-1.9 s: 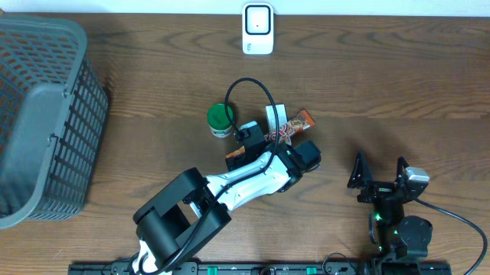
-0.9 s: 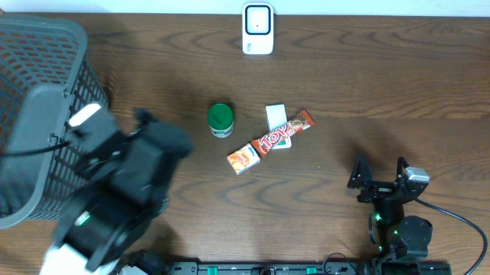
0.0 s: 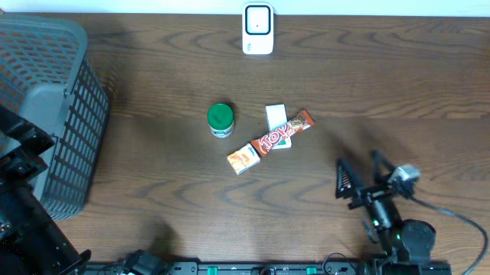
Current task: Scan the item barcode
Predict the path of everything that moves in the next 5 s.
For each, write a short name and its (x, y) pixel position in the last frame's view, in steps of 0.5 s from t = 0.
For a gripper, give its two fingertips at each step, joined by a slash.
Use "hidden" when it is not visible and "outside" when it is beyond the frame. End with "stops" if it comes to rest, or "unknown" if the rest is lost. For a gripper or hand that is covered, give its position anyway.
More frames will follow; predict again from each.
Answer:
red candy bar: (283, 133) (283, 133) (283, 133) (283, 133) (283, 133) (283, 133) (283, 134) (282, 137) (283, 144) (292, 146) (293, 147)
white and green box: (278, 127) (278, 127) (278, 127) (278, 127) (278, 127) (278, 127) (278, 127) (276, 130) (270, 137) stops
robot's left gripper: outside outside outside outside outside outside outside outside/(2, 94) outside/(20, 102) outside/(36, 112) outside/(39, 114)
robot's right gripper: (337, 162)/(365, 155) (312, 173)/(325, 173) (314, 163)/(327, 172) (294, 137)/(308, 151) (291, 126)/(300, 135) (289, 119)/(302, 129) (291, 124)/(296, 128) (289, 127)/(289, 128) (292, 134)/(293, 135) (288, 146)/(288, 147) (288, 158)/(288, 159)

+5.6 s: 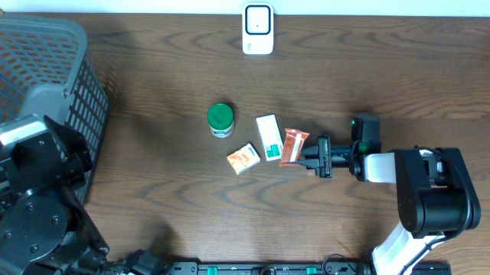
red candy bar: (294, 147) (289, 139) (283, 132) (277, 119) (274, 99) (280, 58) (275, 26) (277, 20) (279, 14) (277, 16) (269, 16)
robot's right gripper: (288, 157)/(288, 158) (278, 134)/(278, 135) (276, 142)/(276, 143) (274, 128)/(274, 129) (286, 87)/(286, 88) (297, 48)/(298, 48) (284, 6)/(284, 6) (281, 13)/(282, 14) (294, 7)/(294, 7) (292, 9)/(292, 10) (278, 7)/(278, 8)

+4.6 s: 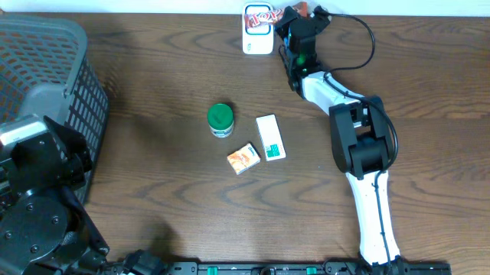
red candy bar: (276, 16) (267, 16) (267, 19) (306, 41) (389, 95) (481, 157) (486, 165) (488, 170) stops
robot's right gripper: (289, 7)/(289, 8) (279, 8)/(279, 9) (280, 9)/(281, 10) (319, 19)/(320, 20) (481, 89)/(482, 90) outside outside (400, 55)/(425, 78) (267, 100)/(299, 101) (266, 129)/(299, 126) (261, 152)/(294, 146)

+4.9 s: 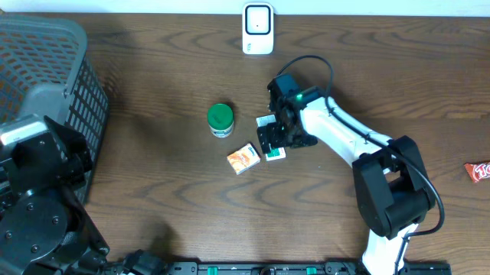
white and green box: (270, 137) (270, 137) (270, 137) (269, 136) (276, 139) (284, 143) (286, 146) (284, 148) (282, 142) (278, 125) (272, 107)
robot's right gripper: (264, 150)/(296, 144) (262, 151)/(295, 143) (264, 154)/(294, 147) (269, 150)/(285, 147) (264, 156)/(274, 154) (283, 159)/(292, 160) (288, 165)/(294, 168) (285, 165)/(289, 167) (285, 163)/(288, 165) (277, 141)/(281, 140) (271, 122)/(276, 121)

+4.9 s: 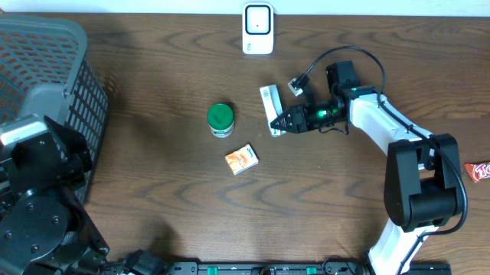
white and green box: (273, 111) (277, 79) (288, 29) (279, 6) (270, 11) (274, 15) (281, 17) (290, 19) (300, 21) (425, 100) (488, 145)
robot's right gripper: (273, 124)/(278, 124) (275, 91)/(283, 88) (290, 36)/(302, 33) (284, 15)/(293, 10) (279, 18)/(284, 10) (286, 24)/(289, 16) (291, 21)/(294, 13) (292, 17)/(295, 9) (322, 24)/(328, 16) (439, 90)/(451, 88) (487, 135)/outside

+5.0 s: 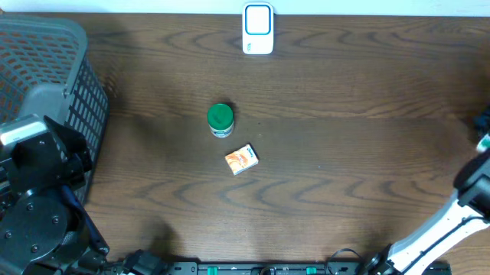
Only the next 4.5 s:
small orange and white packet: (242, 160) (242, 160) (242, 160) (242, 160) (242, 159) (243, 157) hidden hidden hidden (243, 146)
robot's right gripper: (487, 135)/outside (481, 111)/outside (358, 58)/(394, 69) (250, 132)/(282, 121) (235, 177)/(262, 158) (234, 172)/(261, 151) (230, 171)/(259, 155) (231, 168)/(257, 156) (236, 163)/(255, 154) (240, 165)/(258, 155)

